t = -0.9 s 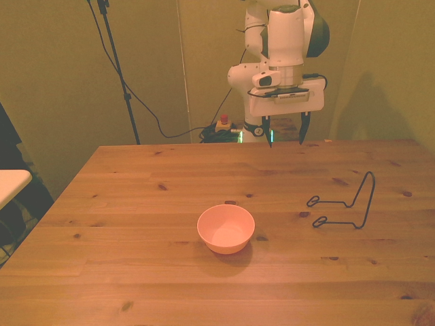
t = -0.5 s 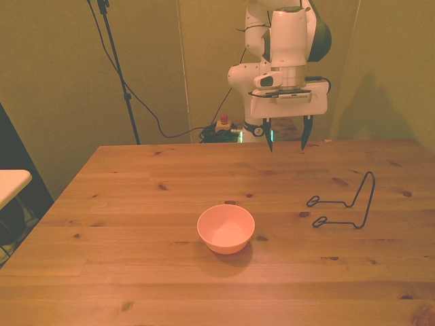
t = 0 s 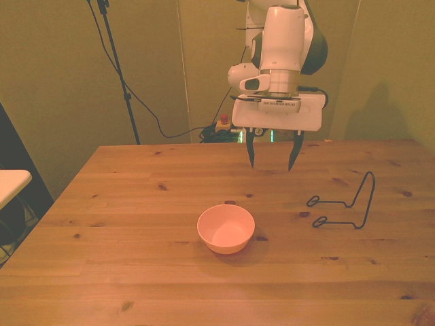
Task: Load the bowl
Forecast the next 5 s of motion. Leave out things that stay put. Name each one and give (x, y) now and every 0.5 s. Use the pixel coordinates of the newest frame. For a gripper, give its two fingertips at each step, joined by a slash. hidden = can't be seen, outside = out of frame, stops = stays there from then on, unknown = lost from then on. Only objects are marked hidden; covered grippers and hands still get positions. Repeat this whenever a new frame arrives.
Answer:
orange plastic bowl: (226, 229) (226, 229) (226, 229) (226, 229) (233, 228) (249, 224) (278, 203) (307, 185) (324, 186) (340, 187) (349, 190)
robot gripper: (253, 168)/(289, 171) (242, 195)/(280, 199) (240, 217)/(274, 222) (239, 239)/(268, 244) (249, 239)/(263, 242) (270, 232)/(279, 234) (299, 202)/(306, 206) (325, 175)/(332, 180) (338, 173)/(347, 176) (351, 172)/(361, 173) (358, 173)/(369, 173)

